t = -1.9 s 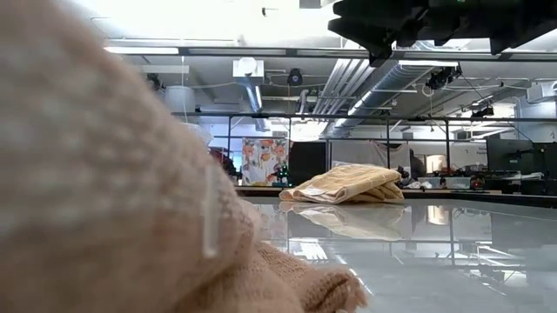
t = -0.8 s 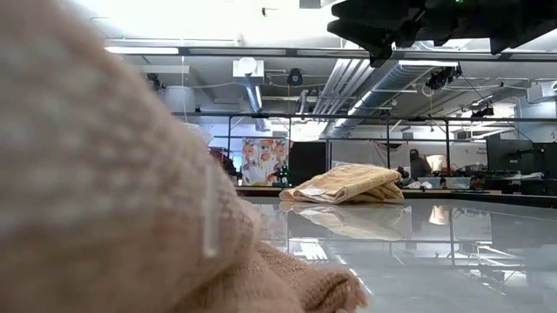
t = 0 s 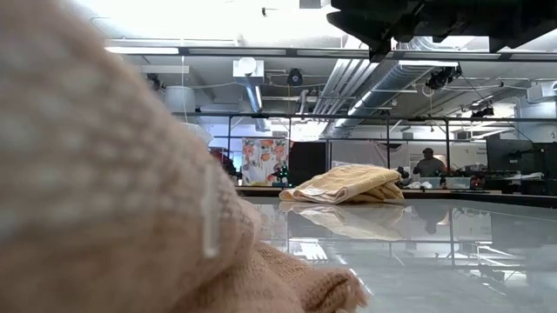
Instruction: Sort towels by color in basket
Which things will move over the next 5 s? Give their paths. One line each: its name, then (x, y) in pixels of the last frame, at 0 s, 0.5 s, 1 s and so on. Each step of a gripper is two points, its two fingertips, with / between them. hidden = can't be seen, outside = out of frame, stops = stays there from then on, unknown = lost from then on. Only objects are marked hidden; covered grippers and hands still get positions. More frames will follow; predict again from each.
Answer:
yellow checked towel: (345, 184) (345, 184) (345, 184) (345, 184) (345, 184) (345, 184) (345, 184) (345, 184) (340, 184) (314, 183) (269, 160)
robot's left gripper: outside outside outside outside (235, 69)/(235, 69) (232, 68)/(232, 68) (215, 64)/(215, 64) (221, 81)/(221, 81) (231, 67)/(231, 67) (228, 47)/(228, 47) (231, 41)/(231, 41)
robot's right gripper: (332, 4)/(327, 18) (332, 7)/(327, 19) (332, 14)/(328, 26) (323, 52)/(323, 59) (338, 121)/(351, 121) (316, 152)/(327, 151) (309, 139)/(319, 137) (293, 134)/(301, 134) (348, 163)/(360, 161) (354, 202)/(360, 203) (289, 136)/(289, 137)

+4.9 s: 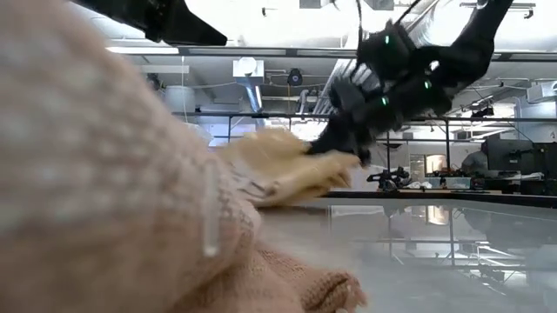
yellow checked towel: (278, 169) (233, 123) (235, 124) (236, 124) (225, 124) (197, 124) (168, 124) hidden hidden hidden hidden
robot's left gripper: (227, 42)/(227, 42) (259, 6)/(258, 7) (251, 79)/(247, 84) (244, 99)/(237, 102) (236, 104)/(234, 105) (196, 22)/(196, 24) (164, 72)/(164, 73) (156, 115)/(156, 117) (162, 134)/(163, 138) (167, 108)/(169, 110) (155, 125)/(159, 126)
robot's right gripper: (303, 157)/(304, 158) (260, 90)/(260, 91) (262, 91)/(262, 92) (254, 75)/(254, 76) (253, 67)/(254, 69) (313, 64)/(316, 66) (319, 98)/(322, 100) stops

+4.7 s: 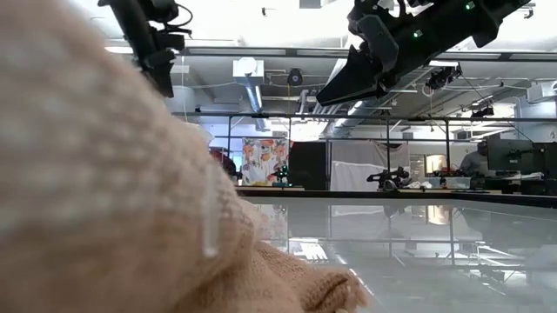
green towel: hidden hidden hidden hidden hidden hidden hidden hidden hidden (157, 63) (158, 32)
robot's left gripper: (165, 97)/(170, 99) (157, 149)/(158, 149) (165, 130)/(167, 130) (188, 58)/(188, 50) (120, 109)/(115, 101) (121, 168)/(112, 162) (92, 204)/(81, 202) (108, 151)/(108, 151) (148, 35)/(148, 35) outside outside
robot's right gripper: (318, 100)/(320, 102) (318, 100)/(320, 102) (318, 100)/(321, 103) (317, 97)/(319, 101) (323, 109)/(325, 111) (337, 121)/(339, 124) (337, 121)/(339, 124) (337, 120)/(338, 123) (330, 115)/(332, 117) stops

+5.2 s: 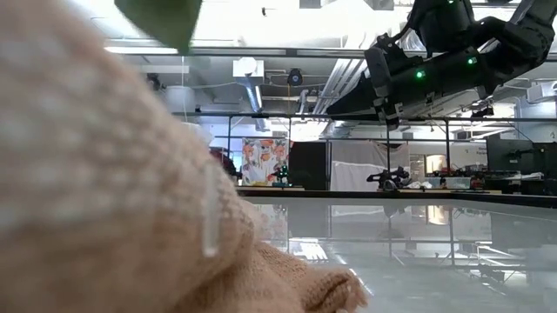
green towel: (159, 12) hidden hidden hidden hidden (96, 7) (68, 5) hidden hidden hidden hidden

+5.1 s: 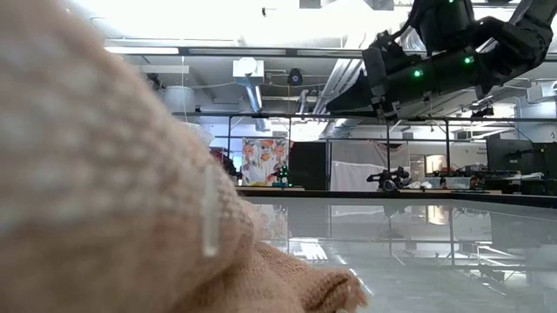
robot's right gripper: (326, 108)/(330, 112) (326, 109)/(330, 112) (326, 109)/(330, 112) (327, 109)/(330, 111) (325, 108)/(328, 111) (325, 107)/(328, 109) (325, 105)/(328, 108) (325, 105)/(328, 108) (321, 102)/(323, 105) (329, 77)/(326, 83) (281, 74)/(274, 92)

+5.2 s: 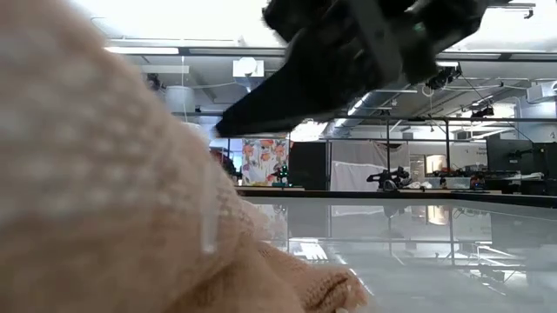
peach towel: (122, 191) (169, 199) (242, 208) (278, 198) (280, 199) (268, 164) (231, 96) (183, 60) (173, 103) (164, 114) (166, 113)
robot's left gripper: outside outside (220, 10)/(220, 10) (349, 76)/(361, 75) (324, 164)/(340, 173) (324, 169)/(329, 172) (253, 4)/(253, 4) (202, 20)/(202, 20) (190, 92)/(191, 93) (163, 98)/(167, 103) (173, 82)/(178, 83)
robot's right gripper: (228, 120)/(220, 130) (229, 237)/(228, 237) (342, 168)/(342, 168) (342, 105)/(341, 106) (349, 117)/(349, 118) (365, 74)/(365, 75) (376, 9)/(376, 11) (378, 37)/(377, 38) (379, 50)/(379, 52) (379, 52)/(379, 54) (375, 58)/(375, 60)

